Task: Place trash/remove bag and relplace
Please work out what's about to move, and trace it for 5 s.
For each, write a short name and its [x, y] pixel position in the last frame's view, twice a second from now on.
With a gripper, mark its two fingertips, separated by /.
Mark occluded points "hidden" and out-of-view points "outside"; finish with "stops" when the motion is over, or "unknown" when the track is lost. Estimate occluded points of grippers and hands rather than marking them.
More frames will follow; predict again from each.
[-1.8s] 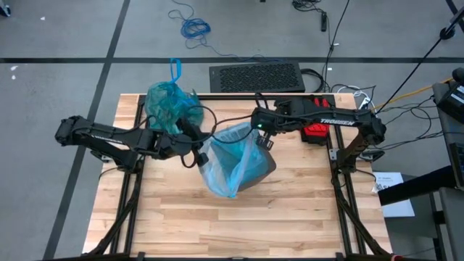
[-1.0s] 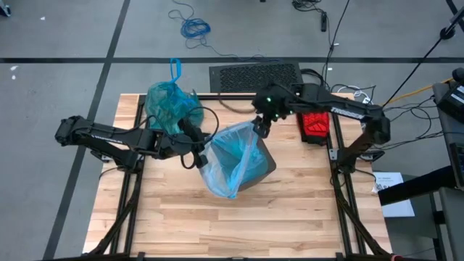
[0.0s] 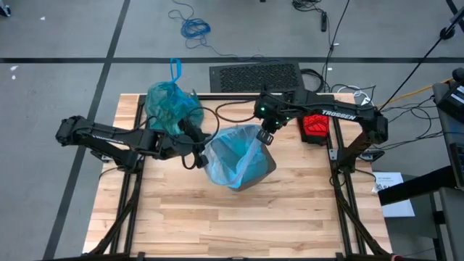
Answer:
robot's left gripper: [210, 135]/[211, 138] [211, 141]/[212, 142] [202, 130]/[205, 135] [220, 133]/[220, 134] [224, 131]/[224, 131] [221, 132]/[221, 132] stops
robot's right gripper: [264, 128]/[264, 128] [263, 129]/[263, 129] [263, 129]/[263, 129] [263, 129]/[263, 129] [263, 130]/[263, 130] [267, 133]/[267, 133] [278, 131]/[278, 131] [267, 153]/[266, 144] [257, 156]/[255, 149] [264, 170]/[264, 170] [271, 178]/[271, 178]

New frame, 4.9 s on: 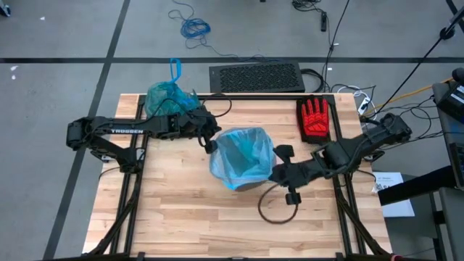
robot's right gripper: [269, 179]/[269, 179] [279, 178]/[279, 178] [280, 180]/[280, 180] [274, 181]/[274, 180] [271, 202]/[270, 188] [243, 184]/[243, 172] [233, 188]/[233, 187] [228, 195]/[228, 195] [228, 195]/[228, 195] [237, 206]/[235, 196] [247, 187]/[247, 187]

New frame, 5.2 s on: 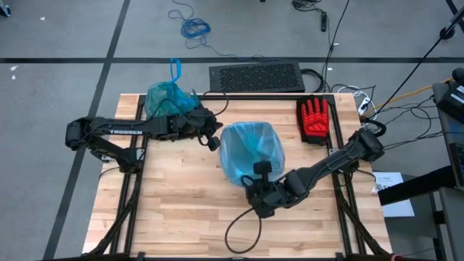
robot's left gripper: [222, 124]/[222, 124] [225, 139]/[225, 139] [218, 138]/[218, 138] [218, 141]/[218, 141] [222, 154]/[222, 154] [227, 164]/[227, 164] [227, 163]/[227, 163] stops
robot's right gripper: [250, 187]/[250, 186] [252, 191]/[252, 191] [260, 184]/[260, 184] [247, 202]/[247, 202] [245, 200]/[245, 200] [246, 198]/[246, 198] [257, 210]/[256, 200] [275, 168]/[275, 167] [284, 179]/[284, 179] [284, 180]/[284, 180] [294, 171]/[294, 171]

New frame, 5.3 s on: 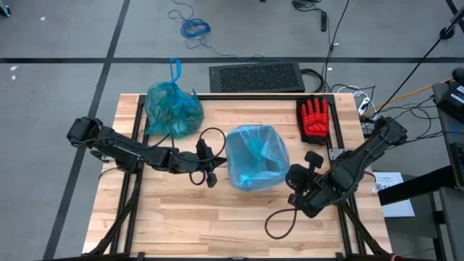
robot's left gripper: [226, 160]/[226, 160] [226, 160]/[226, 160] [226, 159]/[226, 159] [230, 151]/[230, 151] [224, 159]/[224, 159] [223, 148]/[223, 148] [235, 155]/[235, 155] [235, 161]/[235, 161] [234, 163]/[234, 163] [227, 160]/[227, 160] [220, 148]/[220, 148]
robot's right gripper: [289, 175]/[289, 175] [291, 185]/[291, 185] [294, 185]/[297, 177] [288, 173]/[288, 173] [289, 173]/[289, 173] [297, 150]/[297, 150] [283, 154]/[283, 154] [280, 157]/[280, 157] [279, 160]/[279, 160] [282, 160]/[282, 160] [288, 143]/[288, 143]

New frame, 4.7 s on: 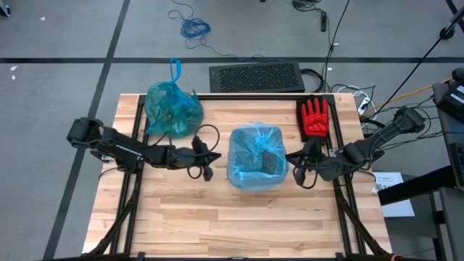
light blue trash bag: [257, 157] [257, 157] [253, 159] [249, 163] [249, 166] [245, 169] [235, 180] [232, 183] stops
gray trash bin: [257, 157] [257, 157] [254, 159] [250, 163] [249, 165] [246, 168] [236, 178] [233, 181] stops
robot's left gripper: [222, 156]/[222, 156] [224, 136]/[224, 136] [232, 139]/[232, 139] [232, 147]/[232, 147] [231, 146]/[231, 146] [225, 135]/[225, 135] [217, 150]/[217, 150] [205, 145]/[205, 145] [198, 138]/[198, 138] stops
robot's right gripper: [284, 157]/[284, 157] [288, 138]/[288, 138] [278, 138]/[278, 138] [272, 157]/[272, 157] [277, 155]/[277, 155] [277, 140]/[277, 140] [271, 166]/[271, 166] [273, 160]/[273, 160] [240, 164]/[240, 164] [234, 172]/[234, 172] [231, 176]/[231, 176]

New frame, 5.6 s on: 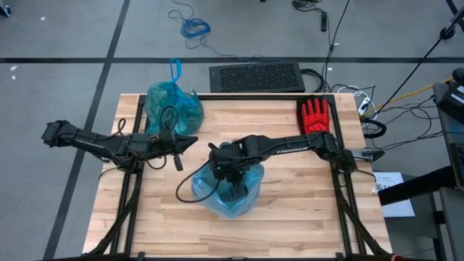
light blue trash bag: [229, 181] [229, 179] [229, 178] [230, 177] [229, 177] [229, 177] [228, 177] [228, 176] [228, 176] [231, 171] [234, 164]
gray trash bin: [230, 179] [230, 177] [230, 177] [230, 176] [229, 175] [229, 175] [229, 175] [228, 175] [228, 175] [231, 170] [234, 163]
robot's left gripper: [198, 139]/[198, 139] [198, 139]/[198, 139] [198, 139]/[198, 139] [198, 139]/[198, 139] [198, 139]/[198, 139] [198, 138]/[198, 138] [198, 138]/[198, 138] [198, 139]/[198, 139] [201, 149]/[201, 149] [207, 157]/[207, 157] [212, 158]/[212, 158]
robot's right gripper: [228, 179]/[228, 179] [225, 178]/[225, 178] [225, 179]/[225, 179] [227, 183]/[227, 183] [228, 185]/[228, 185] [229, 185]/[229, 185] [224, 183]/[224, 183] [223, 181]/[223, 181] [256, 181]/[256, 181] [258, 168]/[258, 168] [271, 145]/[271, 145]

